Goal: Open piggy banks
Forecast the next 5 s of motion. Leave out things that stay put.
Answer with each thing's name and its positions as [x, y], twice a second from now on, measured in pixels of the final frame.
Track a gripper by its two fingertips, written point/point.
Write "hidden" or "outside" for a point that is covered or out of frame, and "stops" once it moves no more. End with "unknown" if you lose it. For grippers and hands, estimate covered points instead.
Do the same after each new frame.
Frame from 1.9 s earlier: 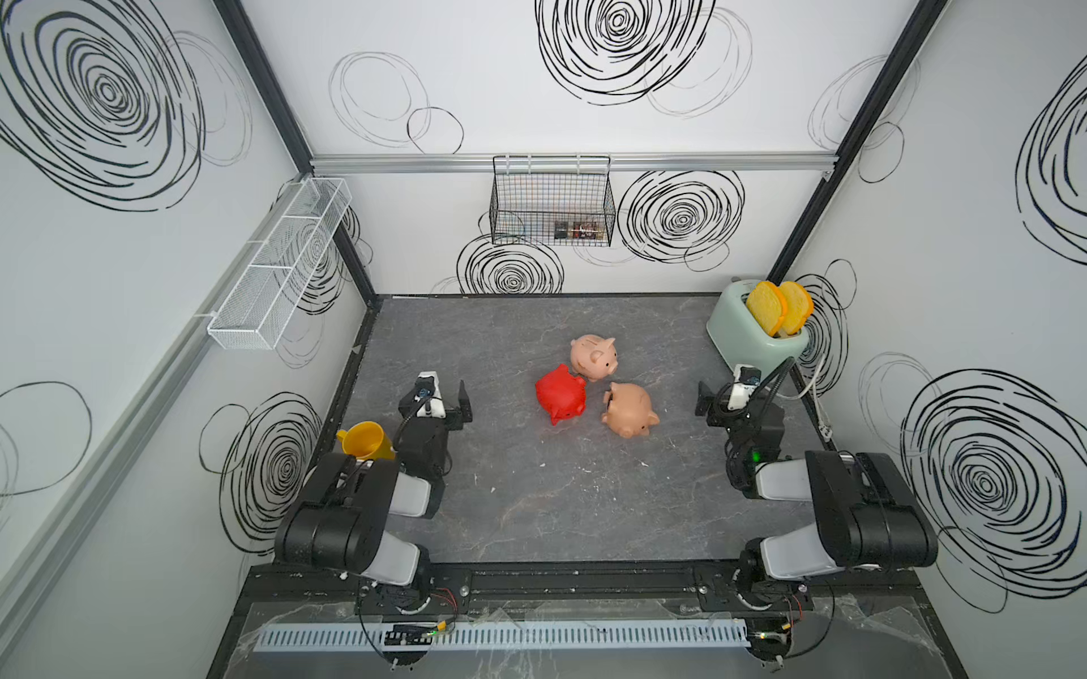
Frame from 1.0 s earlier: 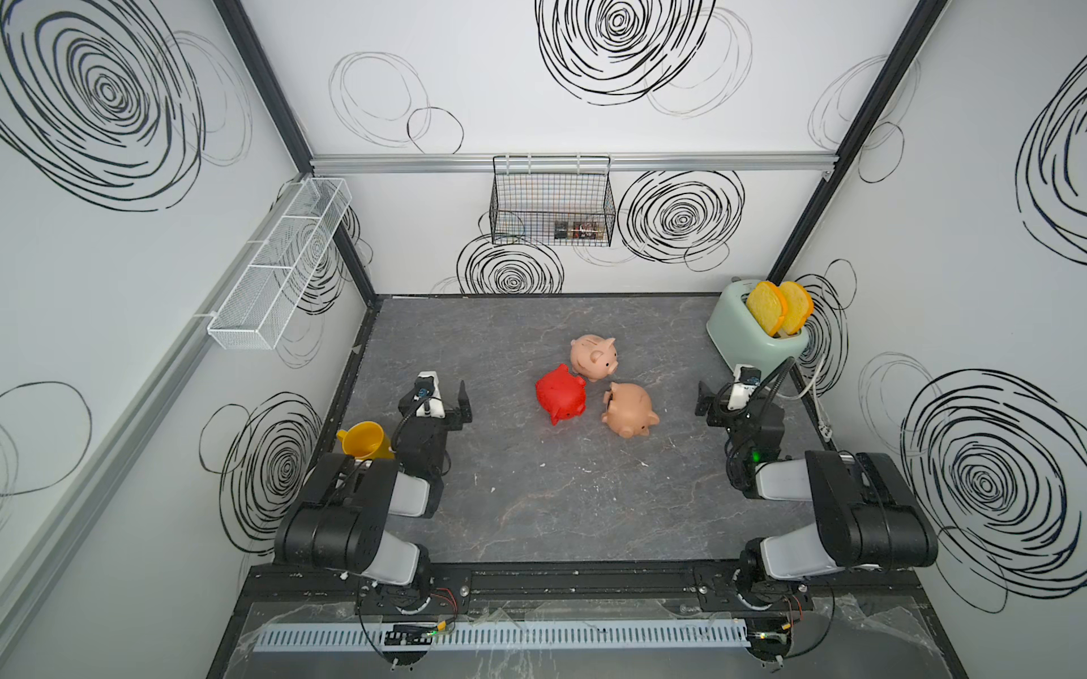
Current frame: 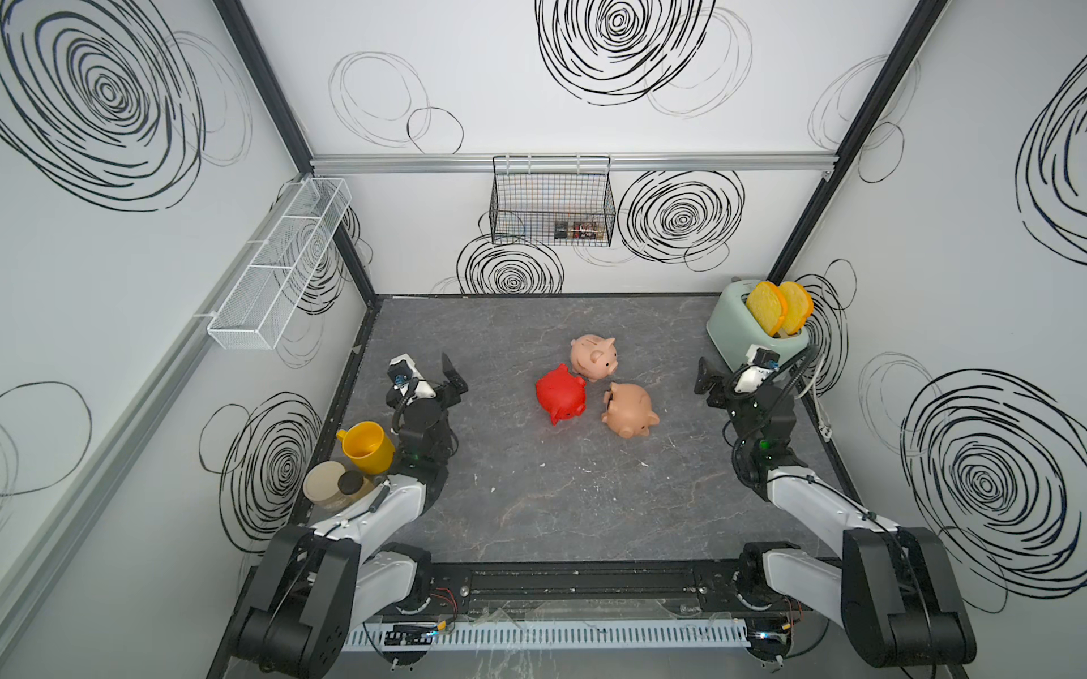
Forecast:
red piggy bank: [560, 394] [560, 394] [560, 394] [560, 394] [560, 394] [560, 394] [560, 394] [560, 394] [554, 404] [548, 414] [543, 423]
tan piggy bank: [630, 409] [630, 409] hidden hidden hidden [679, 392] [681, 398] stops
left gripper: [404, 362]/[445, 353] [501, 380]/[513, 370] [511, 401]/[520, 388] [521, 421]/[527, 407] [532, 428]/[538, 411] [545, 424]/[550, 406] [548, 416]/[551, 398] [545, 407]/[550, 389] [537, 409]/[544, 391] [529, 411]/[537, 392] [524, 410]/[533, 391]
right gripper: [701, 356]/[739, 365] [679, 355]/[684, 373] [643, 382]/[650, 399] [607, 409]/[615, 424] [597, 409]/[605, 424] [603, 392]/[611, 406] [580, 372]/[587, 386] [574, 368]/[581, 384] [578, 389]/[586, 405] [581, 410]/[592, 426] [582, 429]/[593, 445]

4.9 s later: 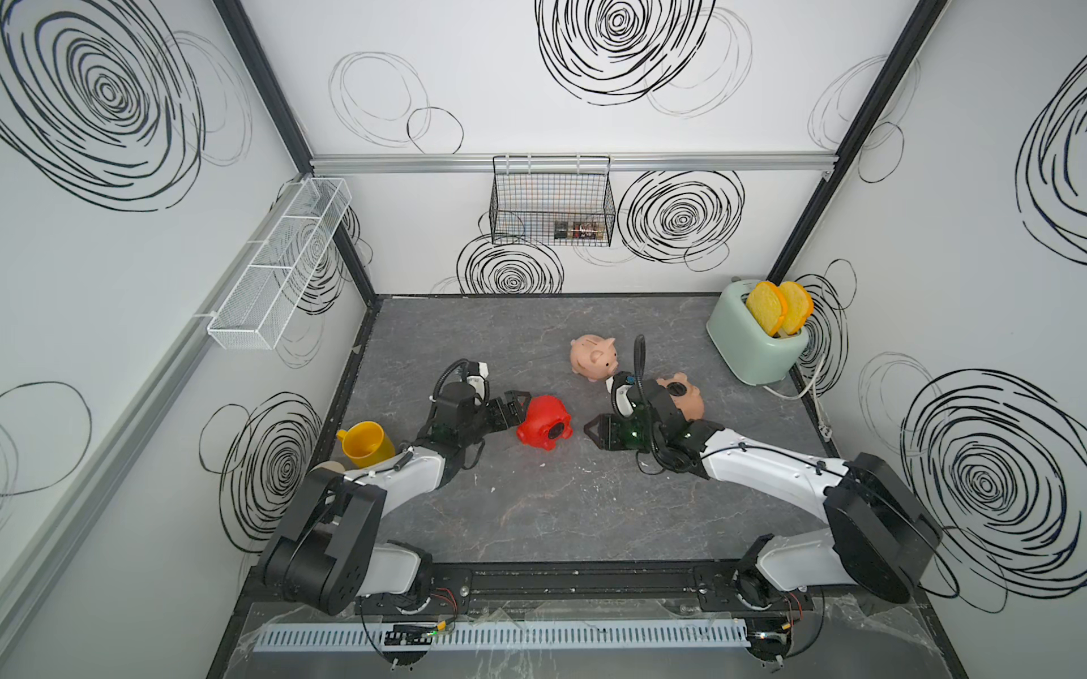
left gripper: [523, 412]/[532, 394] [527, 401]/[537, 382] [530, 406]/[542, 387] [532, 414]/[542, 396] [537, 420]/[547, 402] stops
right gripper: [584, 426]/[596, 443] [571, 441]/[583, 452] [562, 426]/[571, 436] [567, 424]/[574, 433] [565, 424]/[571, 432] [564, 424]/[569, 431] [573, 426]/[579, 433] [569, 424]/[573, 431] stops

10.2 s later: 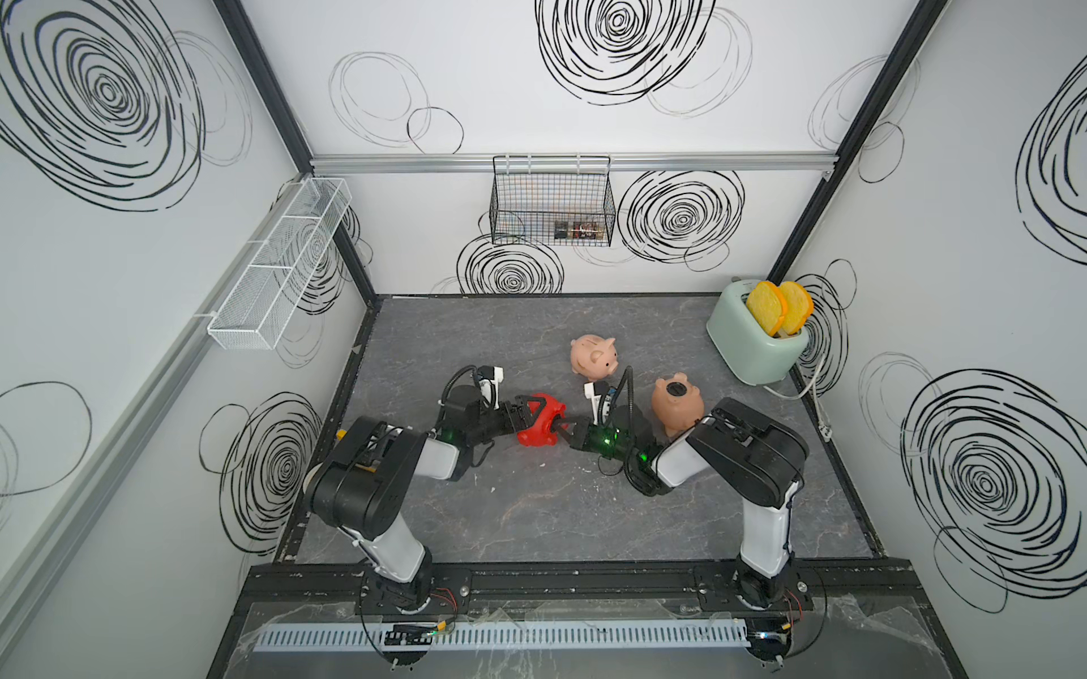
right gripper: [555, 421]/[555, 428] [554, 421]/[553, 427] [554, 420]/[552, 426] [553, 421]/[550, 428] [552, 422]/[549, 429] [552, 423]/[549, 429] [555, 425]/[552, 432] [558, 430]/[555, 436] [560, 434]/[557, 441] stops

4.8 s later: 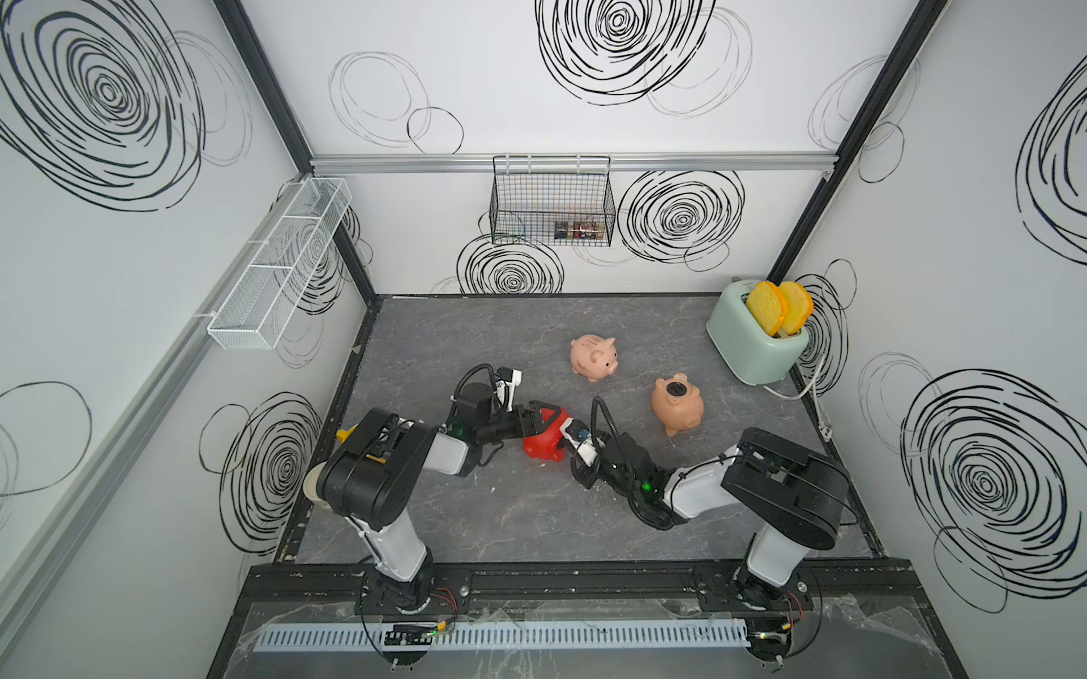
black round plug: [562, 445] [562, 445] [561, 447] [560, 452] [565, 452] [580, 452] [609, 458] [626, 473] [629, 483] stops
right gripper: [564, 441]/[560, 448] [564, 441]/[560, 448] [563, 444]/[559, 450] [561, 448]/[558, 455] [566, 448]/[563, 455] [581, 448]/[578, 455] [610, 454]/[609, 462] [626, 468]/[626, 478] [628, 476]/[629, 488] [628, 476]/[630, 492] [619, 467]/[624, 488]

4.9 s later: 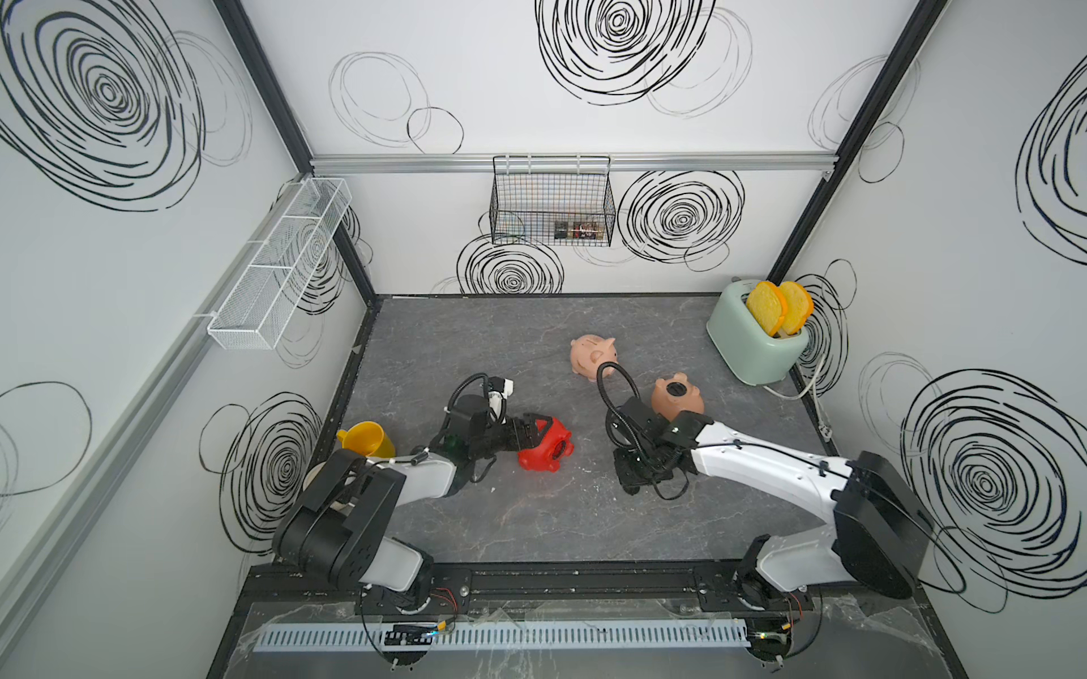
right gripper: [625, 470]/[630, 491] [594, 456]/[600, 475] [562, 441]/[569, 460] [555, 439]/[568, 454] [551, 437]/[566, 453] [549, 436]/[564, 453] [552, 438]/[567, 453] stops

